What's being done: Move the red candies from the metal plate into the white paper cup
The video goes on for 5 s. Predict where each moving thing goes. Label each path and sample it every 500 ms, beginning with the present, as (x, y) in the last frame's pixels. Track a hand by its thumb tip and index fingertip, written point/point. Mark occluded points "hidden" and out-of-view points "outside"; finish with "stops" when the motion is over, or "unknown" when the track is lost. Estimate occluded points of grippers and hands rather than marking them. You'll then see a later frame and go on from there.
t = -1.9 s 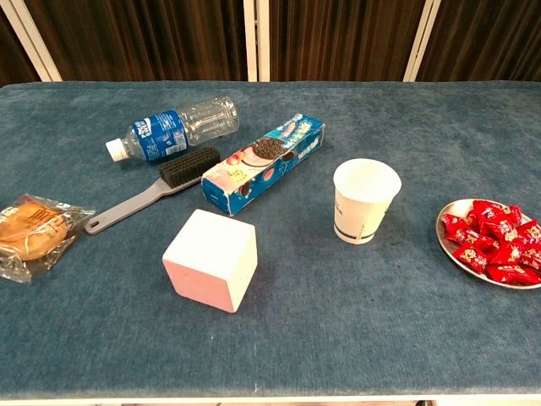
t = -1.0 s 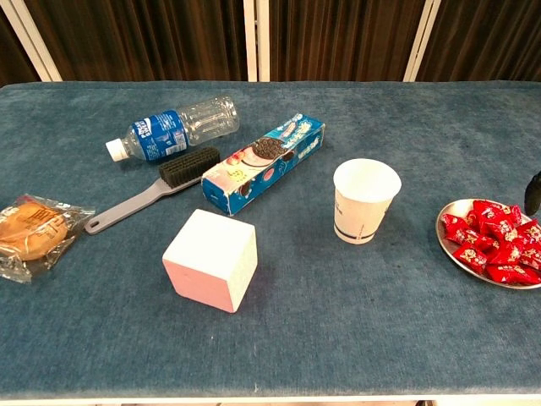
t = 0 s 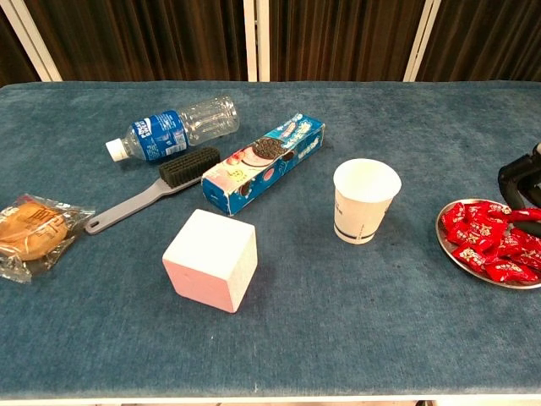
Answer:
red wrapped candy: (524, 215) (435, 160) (369, 164) hidden hidden hidden hidden hidden hidden hidden hidden
red wrapped candy: (486, 228) (486, 228) (486, 228) (486, 228) (486, 228) (485, 228) (487, 229) (489, 226) (464, 188) (402, 153) hidden
right robot hand: (516, 225)/(518, 209) (424, 171)/(426, 154) (372, 170)/(360, 156) (457, 183)/(424, 144) (497, 222)/(462, 184) (505, 243)/(473, 209) (499, 244)/(475, 217) (495, 235)/(480, 216) (472, 195)/(461, 177) (411, 159)/(400, 142) (376, 181)/(347, 148)

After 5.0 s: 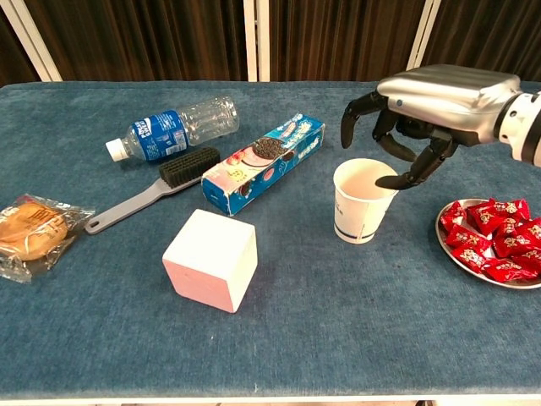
red wrapped candy: (453, 217) (453, 217) (454, 218) (456, 221) (459, 221) (440, 173) (375, 174) (352, 188) (353, 195) stops
red wrapped candy: (468, 239) (468, 239) (469, 240) (469, 242) (467, 245) (466, 246) (466, 246) (466, 246) (466, 246) (463, 240) (470, 228)
right robot hand: (377, 182)/(346, 146) (448, 207)/(423, 179) (479, 224)/(459, 202) (470, 228)/(451, 210) (467, 229)/(453, 212) (445, 184)/(435, 165) (388, 178)/(370, 162) (436, 208)/(409, 181) (491, 249)/(462, 215) (484, 253)/(453, 225) (470, 240)/(457, 220)

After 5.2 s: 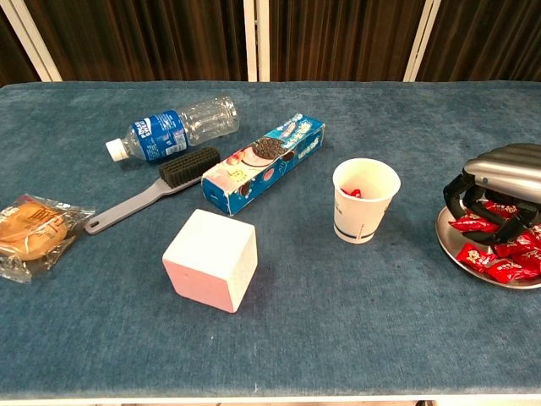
red wrapped candy: (473, 223) (441, 161) (378, 166) (373, 189) stops
red wrapped candy: (476, 258) (476, 258) (476, 258) (476, 258) (476, 258) (476, 258) (478, 253) (445, 212) (384, 150) (371, 169) (361, 192)
right robot hand: (464, 234)/(460, 217) (430, 173)/(429, 156) (374, 175)/(365, 155) (400, 182)/(374, 154) (484, 221)/(456, 187) (496, 270)/(469, 237) (477, 264)/(462, 242) (434, 219)/(429, 206) (374, 158)/(369, 145) (365, 175)/(346, 160) (396, 167)/(369, 135)

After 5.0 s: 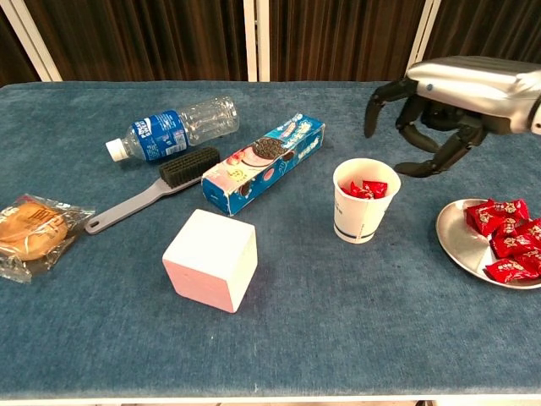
red wrapped candy: (484, 217) (484, 218) (485, 219) (482, 214) (462, 178) (390, 159) (363, 183) (364, 194) stops
red wrapped candy: (509, 209) (509, 209) (508, 209) (506, 209) (507, 209) (507, 209) (507, 209) (507, 209) (507, 209) (501, 210) (491, 211)
red wrapped candy: (506, 228) (506, 228) (506, 228) (507, 227) (508, 227) (508, 227) (508, 227) (508, 227) (508, 227) (500, 227) (488, 228)
right robot hand: (396, 167)/(369, 135) (507, 200)/(483, 173) (501, 226)/(478, 202) (486, 224)/(471, 203) (461, 188)/(454, 167) (395, 167)/(384, 147) (408, 162)/(387, 137) (498, 182)/(472, 152) (528, 211)/(505, 183) (513, 223)/(493, 196) (501, 227)/(484, 202)

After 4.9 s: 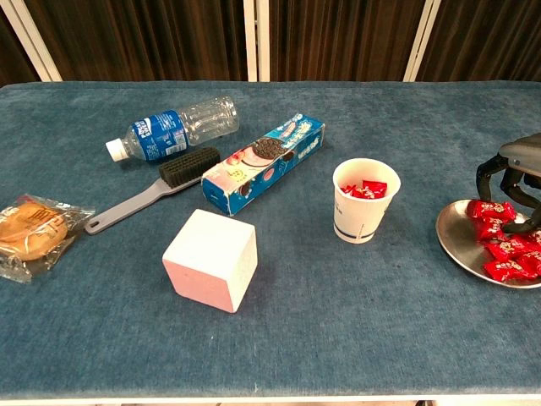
red wrapped candy: (493, 211) (484, 213) (485, 195) (427, 142) (369, 156) (362, 164) (359, 178) stops
red wrapped candy: (490, 228) (481, 228) (484, 209) (426, 160) (369, 175) (364, 181) (364, 187) stops
red wrapped candy: (508, 247) (508, 247) (508, 248) (508, 248) (508, 248) (508, 248) (508, 248) (508, 248) (506, 248) (504, 238) (464, 192)
right robot hand: (503, 228)/(486, 201) (492, 225)/(478, 205) (493, 204)/(478, 186) (436, 153)/(419, 134) (378, 165)/(361, 149) (390, 165)/(370, 149) (431, 162)/(409, 137) (539, 241)/(516, 213) (516, 257)/(498, 232) (506, 250)/(495, 229) (461, 202)/(458, 183)

